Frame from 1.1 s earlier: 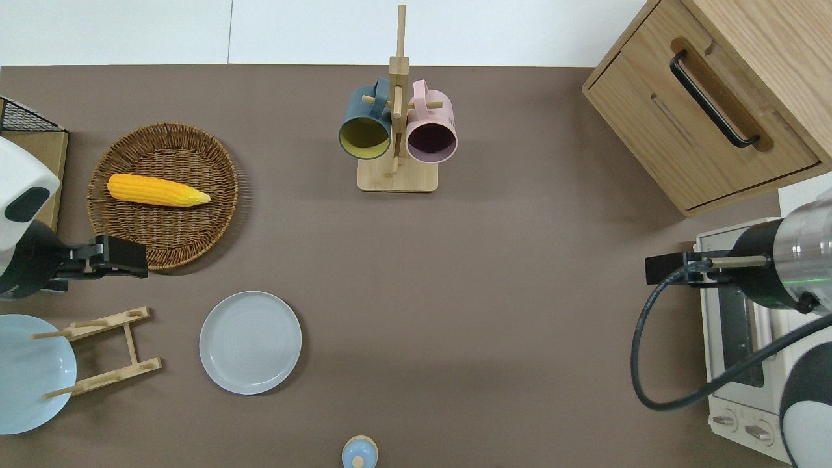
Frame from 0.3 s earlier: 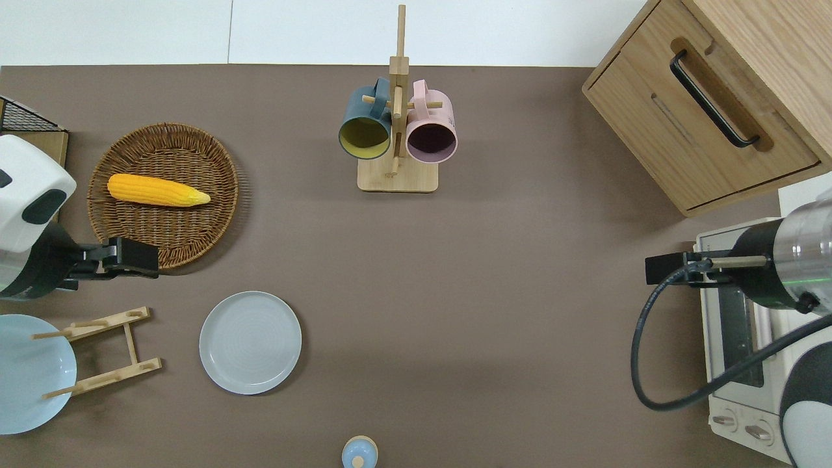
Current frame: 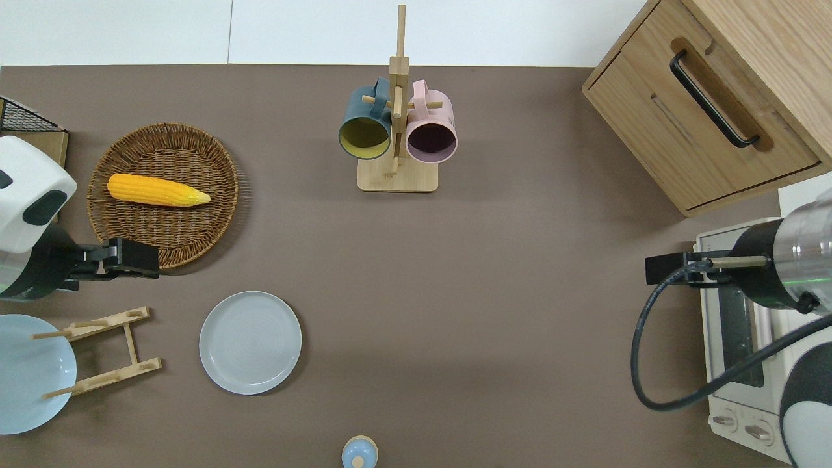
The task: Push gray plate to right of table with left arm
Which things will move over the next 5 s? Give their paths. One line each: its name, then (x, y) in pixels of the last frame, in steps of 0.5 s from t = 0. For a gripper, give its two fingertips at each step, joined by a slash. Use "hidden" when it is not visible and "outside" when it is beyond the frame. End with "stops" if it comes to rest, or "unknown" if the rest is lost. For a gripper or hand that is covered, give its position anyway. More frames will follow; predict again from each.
gray plate: (251, 342) (251, 342) (251, 342) (251, 342) (251, 342) (251, 342) (251, 342) (251, 342) (253, 341) (264, 340) (278, 338)
robot's left gripper: (154, 271)/(79, 283) (160, 287)/(89, 296) (172, 294)/(111, 299) (183, 318)/(128, 322) (197, 337)/(147, 344) (219, 349)/(174, 359) (226, 352)/(184, 364) (227, 351)/(191, 362) (218, 351)/(207, 354) (214, 352)/(212, 352) (235, 350)/(234, 351)

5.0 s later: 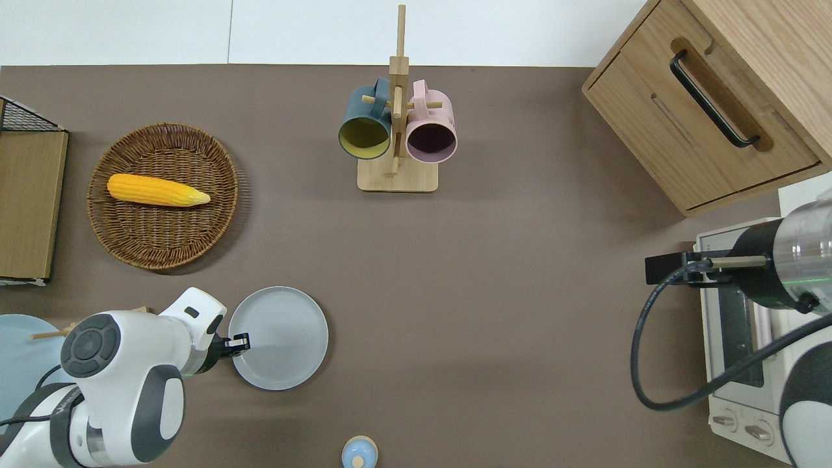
gray plate: (278, 338) (317, 341) (370, 348) (406, 346) (434, 340) (453, 338) (470, 336) (484, 334) stops
robot's left gripper: (235, 350)/(234, 351) (276, 355)/(275, 356) (328, 366)/(326, 366) (366, 366)/(364, 366) (393, 362)/(392, 363) (425, 361)/(423, 362) (436, 359)/(435, 360) (456, 351)/(439, 361) (451, 341)/(412, 363) (362, 307)/(313, 321) (252, 277)/(198, 286)

